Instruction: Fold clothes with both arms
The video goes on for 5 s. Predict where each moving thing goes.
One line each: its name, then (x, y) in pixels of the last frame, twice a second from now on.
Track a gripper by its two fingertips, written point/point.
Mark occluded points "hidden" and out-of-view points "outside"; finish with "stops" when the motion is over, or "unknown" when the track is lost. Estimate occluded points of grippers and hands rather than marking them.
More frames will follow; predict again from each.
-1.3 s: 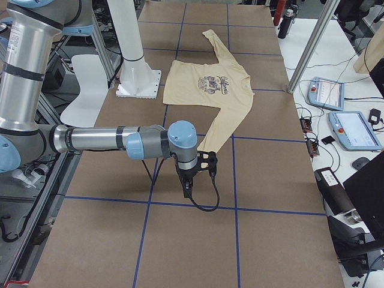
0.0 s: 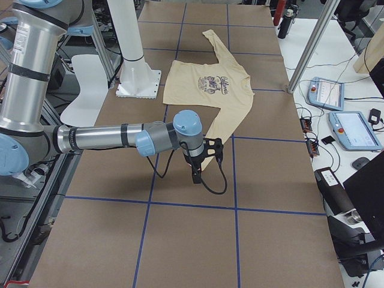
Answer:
robot's right gripper: (198, 162)/(199, 181) (200, 149)/(199, 166) (201, 154)/(200, 169) (204, 164)/(203, 171) (203, 166)/(203, 172) (200, 168)/(200, 174) (199, 170)/(198, 176) (199, 171)/(199, 172) (199, 170)/(199, 173) (200, 169)/(200, 172) (201, 167)/(201, 167)

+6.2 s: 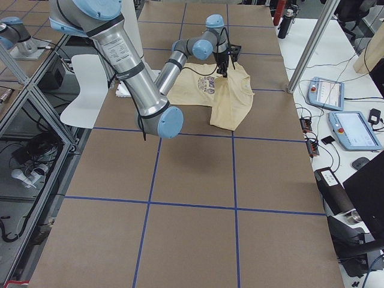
robot's left gripper: outside outside outside outside outside (217, 4)/(210, 8) (214, 15)/(208, 20) (211, 23)/(205, 28) (207, 27)/(200, 32) (205, 31)/(200, 34) (204, 31)/(200, 34)
robot's right gripper: (225, 78)/(225, 78) (235, 49)/(235, 49) (235, 41)/(234, 43) (240, 30)/(234, 39) (239, 44)/(233, 53) (231, 70)/(228, 81) (226, 99)/(227, 112) (216, 130)/(218, 146) (211, 137)/(213, 154) stops

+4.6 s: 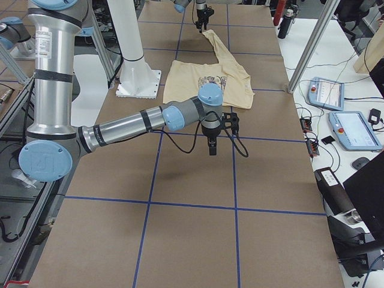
robot's left gripper: (204, 31)/(200, 34) (204, 32)/(200, 34) (205, 32)/(201, 34) (205, 32)/(202, 35) (204, 33)/(202, 35) (203, 34)/(203, 34) (204, 34)/(203, 34) (212, 35)/(212, 35) (220, 41)/(220, 41) (221, 70)/(221, 70) (216, 90)/(215, 92)

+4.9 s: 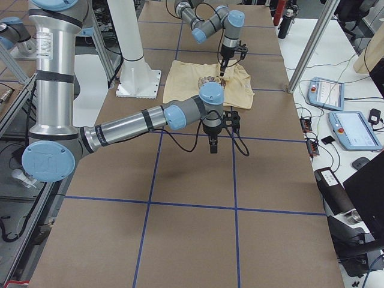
robot's left gripper: (218, 87)/(218, 88) (214, 90)/(213, 96) (210, 80)/(208, 86) (195, 62)/(191, 66) (182, 61)/(178, 66) (179, 60)/(176, 64) (179, 58)/(176, 63) (177, 60)/(174, 65) (175, 61)/(172, 66) stops
robot's right gripper: (212, 135)/(214, 152) (214, 132)/(215, 149) (217, 117)/(215, 133) (203, 99)/(199, 114) (186, 96)/(181, 109) (180, 95)/(175, 107) (179, 89)/(173, 100) (177, 89)/(172, 100) (177, 90)/(172, 101) stops

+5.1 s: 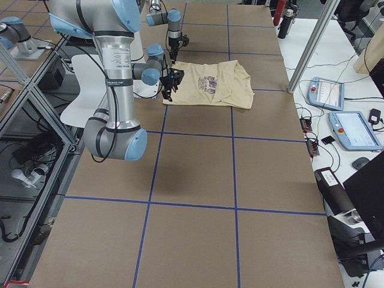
pale yellow long-sleeve shirt: (209, 85) (209, 85) (209, 85) (209, 85) (208, 84) (202, 79) (195, 75) (196, 74) (199, 75) (201, 76) (203, 79)
robot's left gripper: (174, 64)/(173, 64) (173, 64)/(173, 64) (173, 64)/(173, 64) (173, 64)/(173, 64) (173, 64)/(173, 64) (170, 59)/(169, 59) (158, 36)/(158, 36) (164, 36)/(164, 36) (179, 41)/(179, 41) (193, 39)/(193, 39) (206, 50)/(206, 50)
robot's right gripper: (176, 92)/(170, 103) (170, 95)/(165, 104) (166, 102)/(163, 106) (166, 101)/(163, 105) (166, 102)/(164, 104) (168, 94)/(168, 94) (161, 77)/(161, 77) (168, 73)/(168, 73) (191, 76)/(191, 77) (203, 78)/(203, 78) (213, 82)/(213, 82)

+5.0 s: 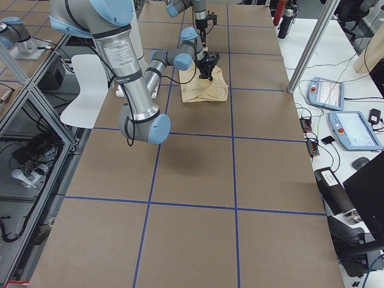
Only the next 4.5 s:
robot's left gripper: (205, 50)/(205, 50) (211, 55)/(211, 55) (213, 54)/(212, 56) (211, 49)/(208, 55) (197, 51)/(193, 56) (184, 58)/(181, 61) (181, 61)/(178, 64) stops
robot's right gripper: (213, 82)/(213, 82) (219, 91)/(219, 92) (222, 96)/(222, 97) (226, 89)/(222, 98) stops

